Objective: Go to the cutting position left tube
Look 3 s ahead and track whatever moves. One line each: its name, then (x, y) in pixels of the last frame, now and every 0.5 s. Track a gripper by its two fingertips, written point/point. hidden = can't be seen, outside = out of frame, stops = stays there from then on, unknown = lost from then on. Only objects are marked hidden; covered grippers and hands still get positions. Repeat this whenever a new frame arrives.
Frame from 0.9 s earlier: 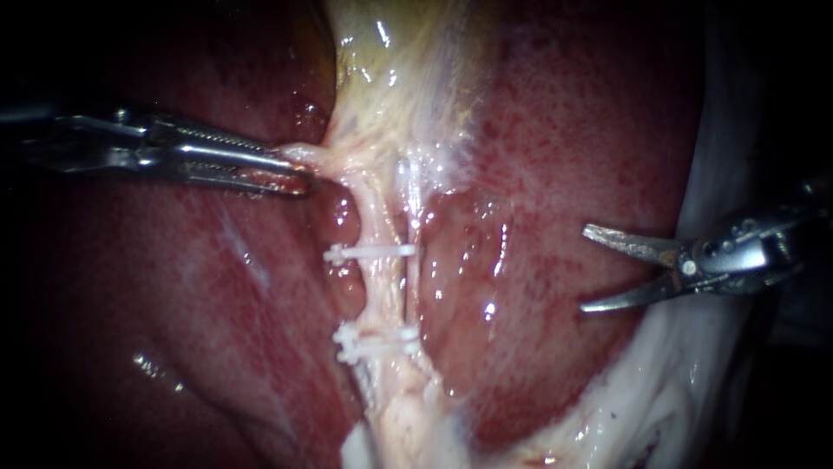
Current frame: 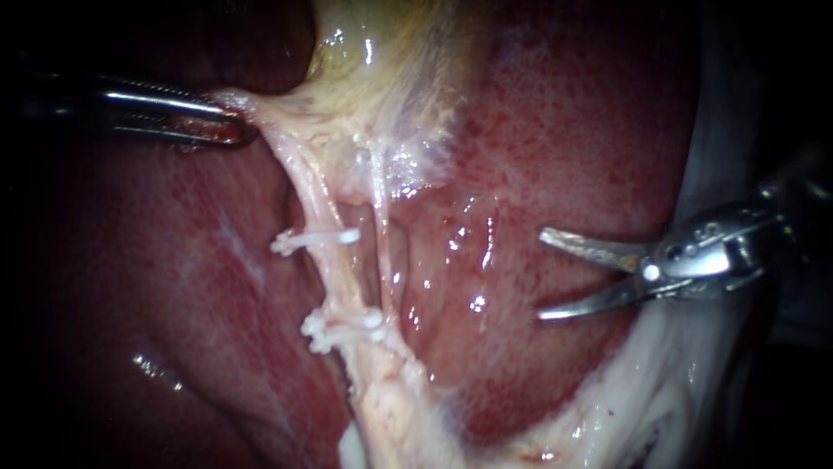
right gripper: (539, 234)/(538, 315) (477, 244)/(479, 318) (416, 254)/(420, 321) (354, 263)/(361, 324) (342, 276)/(350, 336) (275, 270)/(286, 326) (250, 272)/(259, 328)

